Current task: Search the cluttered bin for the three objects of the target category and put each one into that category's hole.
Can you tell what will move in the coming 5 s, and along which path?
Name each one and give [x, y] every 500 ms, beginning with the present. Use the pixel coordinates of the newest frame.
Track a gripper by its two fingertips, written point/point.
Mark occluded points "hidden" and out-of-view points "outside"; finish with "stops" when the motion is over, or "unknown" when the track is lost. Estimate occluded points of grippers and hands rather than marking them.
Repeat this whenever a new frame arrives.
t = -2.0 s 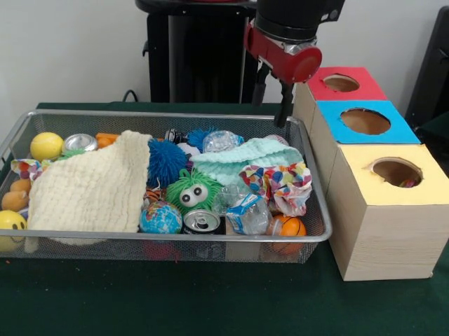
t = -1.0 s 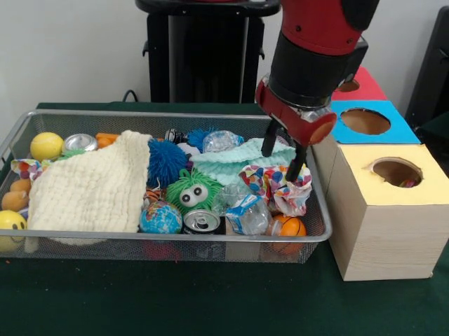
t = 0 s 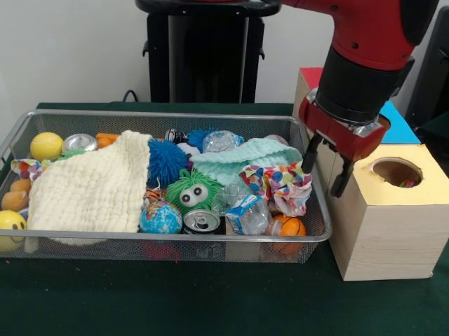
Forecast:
crumpled polka-dot paper: [280, 186] [275, 188] [265, 187] [259, 186] [257, 187] [264, 183] [280, 169] [297, 148] [325, 115] [385, 105] [397, 119]
gripper: [324, 187]/[303, 170] [321, 198]/[300, 181] [304, 192]/[285, 175] [287, 188]/[270, 171] [270, 181]/[270, 181] [275, 181]/[275, 181] [293, 162]/[293, 162] [311, 136]/[311, 136] [333, 104]/[333, 104] [393, 86]/[393, 86] [420, 91]/[420, 91]

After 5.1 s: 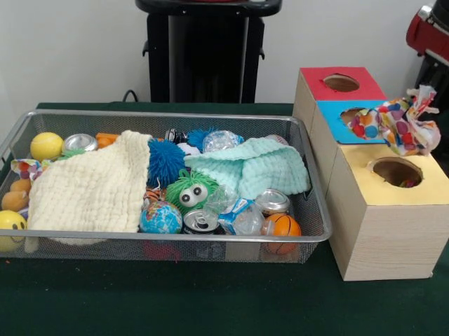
crumpled polka-dot paper: [399, 124] [393, 149] [393, 164] [400, 173] [398, 172] [398, 172] [397, 172] [392, 167] [377, 152] [377, 127] [361, 136]
gripper: [416, 105]/[416, 105] [409, 148]/[409, 148] [402, 173]/[402, 173] [395, 208]/[395, 208] [393, 208]/[389, 205] [393, 207]/[392, 207] [393, 207]/[393, 207] [394, 196]/[394, 196] [397, 144]/[397, 144] [395, 98]/[395, 98] [394, 95]/[393, 94]

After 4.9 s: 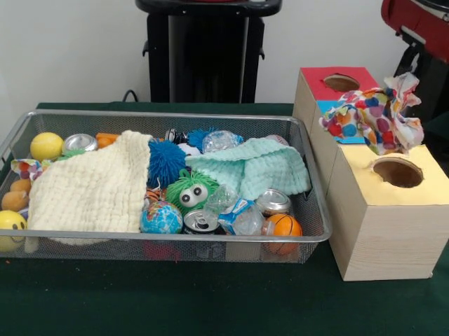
crumpled polka-dot paper: [376, 117] [301, 211] [301, 207] stops
gripper: [395, 93]/[395, 93] [406, 105]/[381, 86] [417, 104]/[391, 86] [391, 111]/[367, 92] [349, 135]/[326, 114] [335, 181]/[313, 158] [348, 208]/[324, 185] [346, 221]/[322, 200] [309, 206]/[288, 185] [283, 184]/[283, 184] [312, 191]/[312, 191]

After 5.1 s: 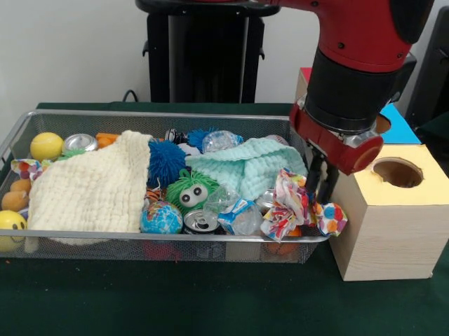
crumpled polka-dot paper: [301, 207] [302, 210] [300, 212] [300, 210] [309, 209] [330, 169] [388, 140] [421, 131] [422, 151] [410, 182] [382, 202]
gripper: [313, 193]/[313, 193] [317, 209]/[296, 191] [299, 214]/[279, 195] [284, 199]/[284, 199] [292, 198]/[292, 198] [330, 154]/[330, 154] [377, 123]/[377, 123] [414, 115]/[414, 115] [418, 139]/[418, 139] [405, 168]/[405, 168] [358, 197]/[358, 197]

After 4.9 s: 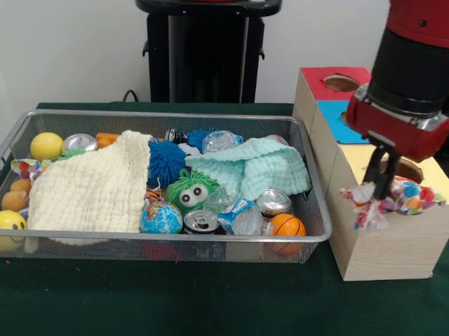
crumpled polka-dot paper: [390, 200] [364, 204] [373, 190] [380, 170] [391, 167] [391, 168] [395, 169] [398, 174] [402, 177] [403, 176] [400, 151]
gripper: [357, 197]/[357, 197] [338, 195]/[338, 195] [360, 172]/[360, 172] [378, 150]/[378, 150] [382, 150]/[382, 150] [386, 156]/[386, 156] [389, 158]/[389, 158] [388, 182]/[388, 182] [392, 209]/[392, 209] [389, 199]/[389, 199] [390, 133]/[386, 130]

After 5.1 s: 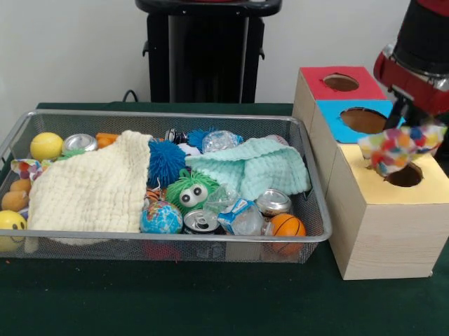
crumpled polka-dot paper: [400, 147] [415, 179] [416, 183] [416, 183] [416, 183] [416, 183] [416, 183] [416, 183] [416, 183] [416, 181] [415, 178]
gripper: [395, 128]/[378, 115] [393, 107]/[369, 90] [392, 108]/[368, 91] [376, 106]/[376, 106] [383, 115]/[383, 115] [411, 124]/[411, 124] [416, 137]/[416, 137] [410, 181]/[410, 181] [395, 190]/[395, 190] [374, 169]/[374, 169] [394, 161]/[394, 161]

